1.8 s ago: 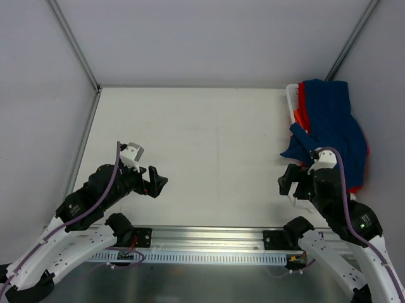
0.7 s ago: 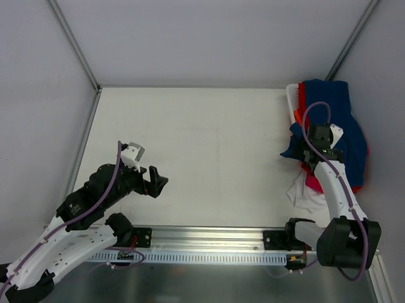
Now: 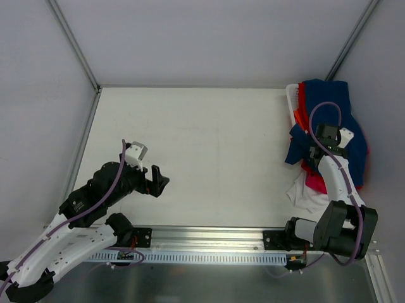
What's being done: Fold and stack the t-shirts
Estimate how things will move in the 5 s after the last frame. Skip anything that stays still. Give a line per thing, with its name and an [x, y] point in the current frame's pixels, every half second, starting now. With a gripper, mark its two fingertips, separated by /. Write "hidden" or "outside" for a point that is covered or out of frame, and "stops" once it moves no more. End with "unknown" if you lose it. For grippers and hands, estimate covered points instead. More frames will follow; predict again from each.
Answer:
blue Mickey Mouse t-shirt: [329, 134] [326, 130] [314, 129] [277, 139] [236, 167] [227, 184] [226, 191] [237, 188] [258, 186] [267, 187] [267, 189]
robot's left gripper: [148, 169]/[169, 178] [149, 170]/[170, 179] [149, 170]/[170, 179] [148, 169]/[169, 178] [142, 167]/[164, 175] [143, 161]/[167, 166] [160, 165]/[182, 166] [185, 173]/[202, 174] [205, 183]/[217, 192] [227, 210]/[240, 224] [240, 198]/[257, 210]
robot's right gripper: [321, 164]/[321, 164] [325, 154]/[325, 154] [312, 136]/[312, 136] [225, 129]/[225, 129] [194, 211]/[194, 211] [211, 229]/[211, 229] [231, 152]/[231, 152] [266, 148]/[266, 148] [303, 141]/[303, 141] [298, 144]/[298, 144] [289, 151]/[289, 151]

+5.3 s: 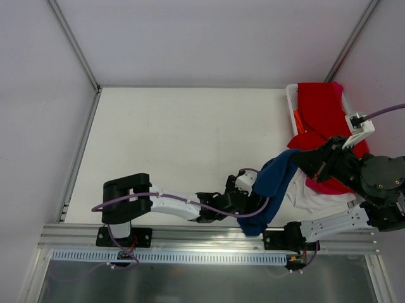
blue Mickey Mouse t-shirt: [267, 191] [266, 191] [261, 190] [239, 184] [206, 182] [194, 188] [201, 198] [213, 187] [204, 166] [195, 144] [191, 134]
robot's left gripper: [242, 191]/[259, 203] [244, 197]/[245, 198] [230, 196]/[231, 197] [194, 158]/[195, 158] [153, 137]/[154, 137] [79, 171]/[79, 172] [155, 155]/[155, 156] [176, 152]/[176, 152] [165, 120]/[166, 120] [157, 103]/[157, 104] [130, 98]/[150, 96]
robot's right gripper: [291, 153]/[291, 153] [293, 155]/[293, 155] [291, 157]/[291, 157] [288, 154]/[288, 154] [267, 164]/[267, 164] [298, 166]/[298, 166] [288, 142]/[288, 142] [270, 147]/[270, 147] [262, 131]/[262, 131] [244, 109]/[244, 109] [241, 98]/[261, 95]

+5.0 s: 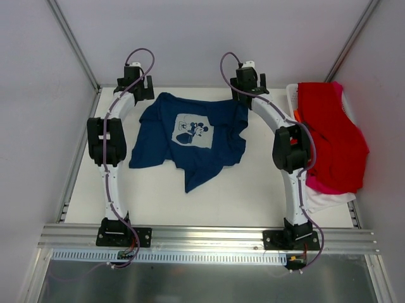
robot's left gripper: [131, 97]/[150, 95] [138, 105]/[158, 104] [146, 118]/[164, 118] [147, 111]/[163, 110] [149, 111]/[161, 110] [150, 112]/[161, 111] [153, 114]/[160, 114] stops
robot's right gripper: [241, 96]/[260, 93] [226, 135]/[248, 133] [244, 167]/[267, 168] [245, 173]/[267, 172] [246, 173]/[269, 174] [248, 174]/[270, 175] [249, 177]/[271, 177] [249, 178]/[271, 178] stops

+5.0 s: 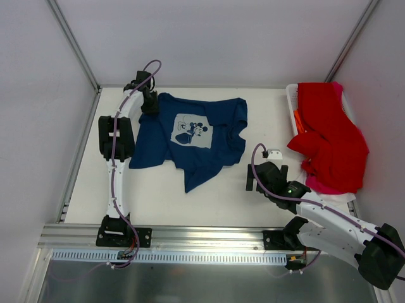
robot's left gripper: [154, 115]/[158, 114] [153, 115]/[157, 114] [153, 115]/[155, 114] [155, 114]/[156, 113] [152, 108]/[152, 108] [140, 90]/[140, 90] [128, 89]/[129, 89] [134, 93]/[135, 93] [139, 103]/[139, 103] stops
robot's right gripper: [250, 180]/[272, 181] [249, 180]/[271, 181] [249, 180]/[271, 181] [249, 180]/[271, 181] [249, 180]/[271, 181] [247, 182]/[268, 181] [235, 175]/[256, 173] [213, 113]/[233, 114] [217, 108]/[234, 113] [211, 107]/[227, 111] [207, 109]/[224, 113]

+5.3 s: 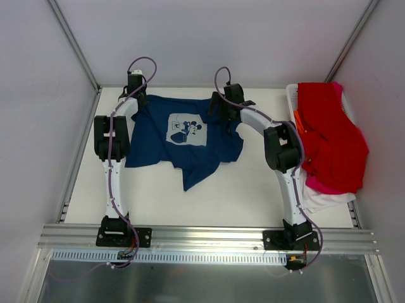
blue Mickey Mouse t-shirt: [186, 134] [186, 134] [186, 134] [186, 133] [194, 138] [214, 178] [231, 234] [203, 210] [193, 186] [191, 174] [188, 163]
robot's left gripper: [141, 101]/[142, 101] [141, 101]/[142, 101] [141, 101]/[142, 101] [142, 94]/[142, 94] [123, 84]/[123, 84] [115, 139]/[116, 140] [96, 211]/[96, 212] [131, 132]/[132, 132] [134, 126]/[134, 125] [137, 115]/[137, 115] [128, 107]/[131, 106]
robot's right gripper: [208, 113]/[224, 118] [213, 116]/[218, 118] [215, 117]/[215, 117] [221, 108]/[221, 108] [246, 103]/[246, 103] [303, 150]/[303, 150] [362, 195]/[362, 195] [260, 128]/[260, 128] [236, 130]/[236, 130] [230, 114]/[230, 114] [214, 101]/[230, 98]

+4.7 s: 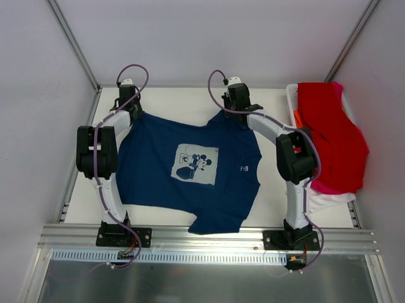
blue Mickey Mouse t-shirt: [190, 170] [188, 162] [188, 161] stops
robot's left gripper: [136, 111]/[137, 111] [115, 111]/[132, 103] [99, 103]/[118, 90] [126, 165]/[140, 151] [137, 173]/[150, 163] [134, 180]/[144, 172] [133, 182]/[143, 175] [132, 186]/[141, 179] [135, 194]/[146, 187] [130, 202]/[140, 196] [135, 200]/[142, 196]
robot's right gripper: [228, 109]/[228, 109] [212, 100]/[230, 96] [208, 110]/[230, 104] [235, 163]/[257, 165] [234, 196]/[256, 200] [217, 213]/[239, 216] [224, 214]/[225, 214] [231, 210]/[231, 210] [243, 190]/[243, 190] [236, 187]/[236, 187] [236, 189]/[236, 189]

